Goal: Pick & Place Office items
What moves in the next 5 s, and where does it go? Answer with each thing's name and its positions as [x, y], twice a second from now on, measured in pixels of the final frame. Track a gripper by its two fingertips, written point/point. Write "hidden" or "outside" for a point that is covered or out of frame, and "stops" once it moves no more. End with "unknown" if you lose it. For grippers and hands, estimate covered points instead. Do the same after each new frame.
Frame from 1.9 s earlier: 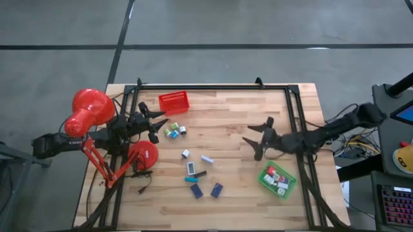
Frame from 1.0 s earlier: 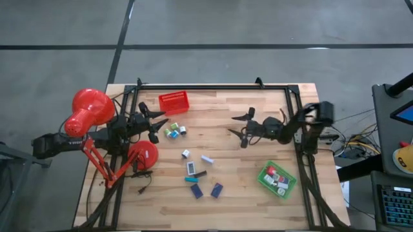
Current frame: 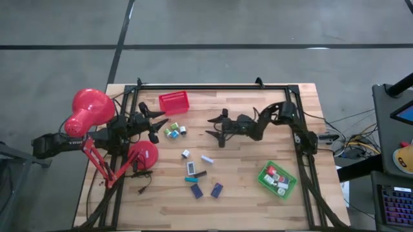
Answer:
robot's left gripper: [166, 113]/[169, 119] [166, 113]/[169, 119] [166, 113]/[169, 119] [166, 113]/[169, 119] [166, 113]/[169, 119] [166, 113]/[169, 119] [166, 113]/[169, 119] [166, 113]/[169, 119] [167, 115]/[170, 121] [170, 122]/[172, 128] [177, 122]/[179, 131]
robot's right gripper: [206, 131]/[207, 121] [196, 133]/[196, 124] [189, 138]/[189, 129] [188, 140]/[188, 130] [197, 137]/[197, 128] [203, 136]/[203, 126] stops

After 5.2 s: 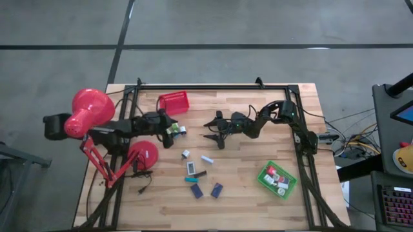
robot's right gripper: [203, 136]/[203, 126] [203, 136]/[203, 126] [203, 136]/[203, 126] [201, 135]/[201, 125] [198, 132]/[198, 122] [191, 127]/[191, 117] [191, 130]/[191, 120] [199, 127]/[199, 117] [212, 120]/[212, 110] stops

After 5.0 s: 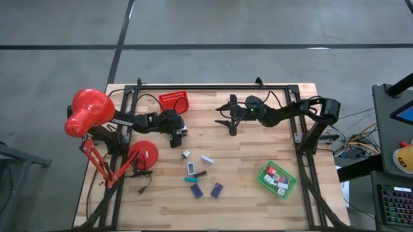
small white and black stamp: [184, 131] [188, 130] [198, 129] [207, 130] [214, 131] [214, 130] [214, 129] [213, 125] [215, 123] stops
robot's left gripper: [185, 125]/[187, 135] [190, 126]/[191, 136] [202, 124]/[202, 135] [213, 126]/[213, 136] [216, 128]/[215, 138] [216, 127]/[216, 137] [216, 125]/[217, 136] [216, 120]/[216, 131] [217, 117]/[218, 127] [220, 114]/[221, 125] [220, 115]/[221, 126]
robot's right gripper: [215, 121]/[215, 110] [215, 121]/[215, 110] [215, 121]/[215, 110] [215, 121]/[215, 110] [215, 121]/[215, 110] [215, 121]/[215, 110] [214, 121]/[215, 112] [215, 127]/[216, 122] [215, 123]/[217, 117] stops

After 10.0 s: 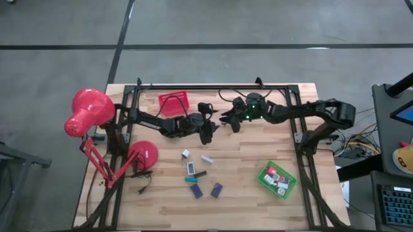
small white and black stamp: [224, 122] [240, 122] hidden hidden hidden hidden hidden hidden hidden hidden hidden
robot's right gripper: [219, 119]/[221, 116] [235, 118]/[237, 115] [253, 125]/[256, 122] [264, 148]/[268, 146] [272, 163]/[278, 161] [273, 170]/[278, 168] [268, 172]/[273, 169] [265, 175]/[270, 171] stops

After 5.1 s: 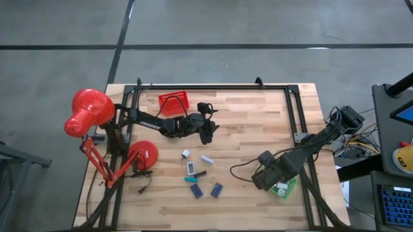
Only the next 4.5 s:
robot's left gripper: [218, 110]/[219, 125] [218, 110]/[219, 125] [218, 110]/[219, 125] [218, 110]/[219, 125] [218, 110]/[219, 125] [218, 110]/[219, 125] [218, 110]/[219, 125] [218, 110]/[221, 125] [218, 113]/[221, 128] [195, 118]/[202, 133]
robot's right gripper: [263, 176]/[270, 172] [255, 155]/[262, 150] [245, 131]/[249, 124] [245, 124]/[248, 117] [247, 120]/[250, 112] stops

